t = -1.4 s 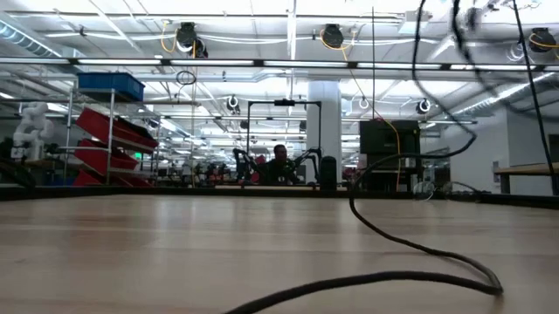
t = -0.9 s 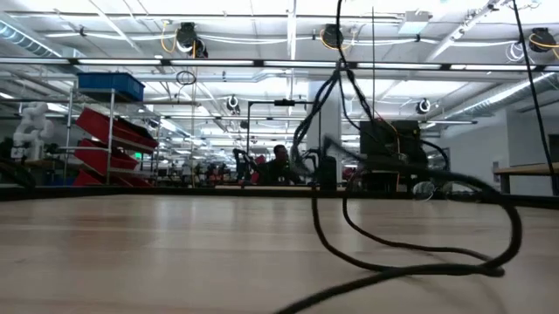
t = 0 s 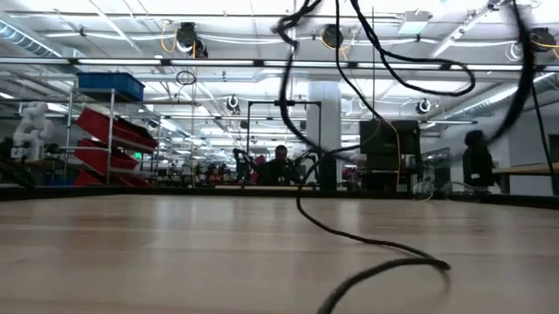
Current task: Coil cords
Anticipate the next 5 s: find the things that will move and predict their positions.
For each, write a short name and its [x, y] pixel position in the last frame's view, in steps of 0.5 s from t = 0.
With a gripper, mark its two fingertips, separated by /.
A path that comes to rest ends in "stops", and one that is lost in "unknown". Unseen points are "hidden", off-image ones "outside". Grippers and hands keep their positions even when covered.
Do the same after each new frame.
black cord: [389, 122] [381, 132] [374, 142] [367, 153] [363, 168] [359, 184] [344, 190] [331, 189] [326, 188] stops

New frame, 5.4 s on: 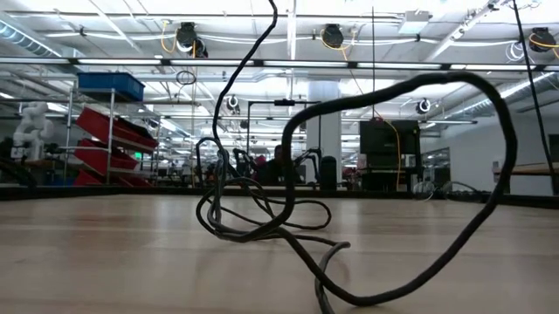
black cord: [322, 188] [318, 190] [328, 186] [339, 183] [349, 179] [374, 155] [383, 128] [380, 125] [382, 162] [384, 199] [362, 213]
right gripper: outside [259, 19]/[255, 2] outside outside outside outside outside outside outside [418, 17]/[425, 2] [383, 30]/[395, 4]

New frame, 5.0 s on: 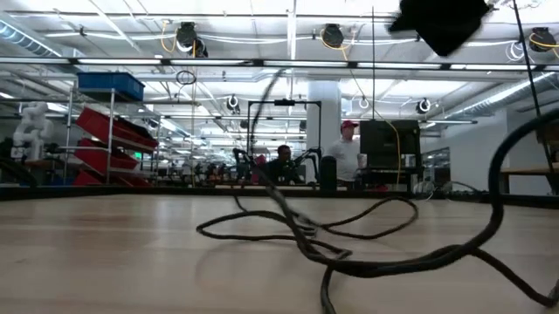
black cord: [362, 214] [357, 210] stops
right gripper: [388, 31]/[400, 4] [318, 23]/[329, 1] [281, 40]/[284, 8] [269, 51]/[265, 13] [270, 64]/[267, 33] [285, 77]/[287, 48] [295, 50]/[305, 32] [299, 40]/[310, 28] [289, 65]/[293, 50] [279, 89]/[275, 73] [277, 97]/[270, 76]

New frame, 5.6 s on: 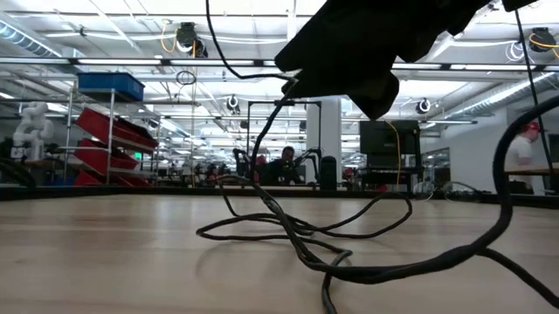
black cord: [356, 209] [355, 210] [353, 210] [358, 198] [370, 167] [379, 136] [370, 119] [386, 113] [427, 104] [429, 116] [473, 130]
right gripper: [283, 91]/[275, 61] [280, 93]/[272, 72] [275, 96]/[267, 81] [298, 92]/[292, 79] [338, 80]/[333, 69] outside outside outside outside outside outside

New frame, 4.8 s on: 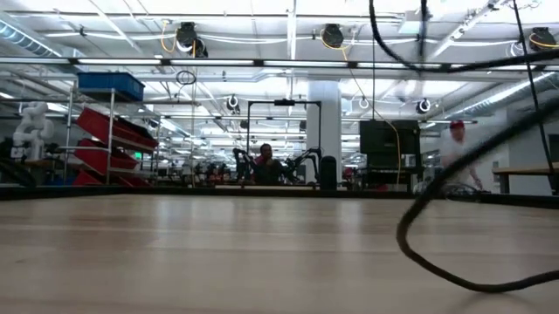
black cord: [463, 126] [487, 135] [480, 158] [440, 178] [450, 174] [450, 174] [451, 174] [454, 166] [452, 146] [450, 126] [415, 138]
right gripper: outside outside outside outside outside [286, 10]/[285, 0] [279, 29]/[276, 6] [300, 25]/[295, 14] outside outside outside

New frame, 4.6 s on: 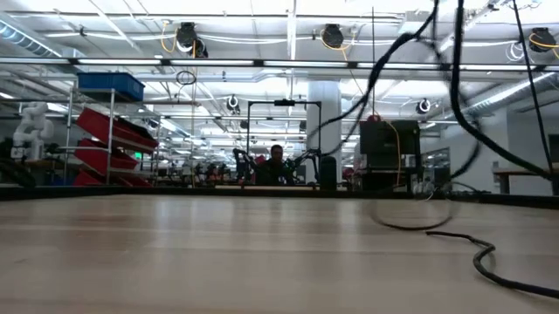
black cord: [437, 131] [412, 139] [394, 150] [381, 150] [383, 153] [394, 152] [370, 148] [297, 148] [280, 152] [278, 149] [275, 148]
right gripper: outside outside outside outside outside outside outside [362, 1]/[369, 0] [331, 64]/[331, 41] [321, 65]/[320, 47] [316, 58]/[313, 42]

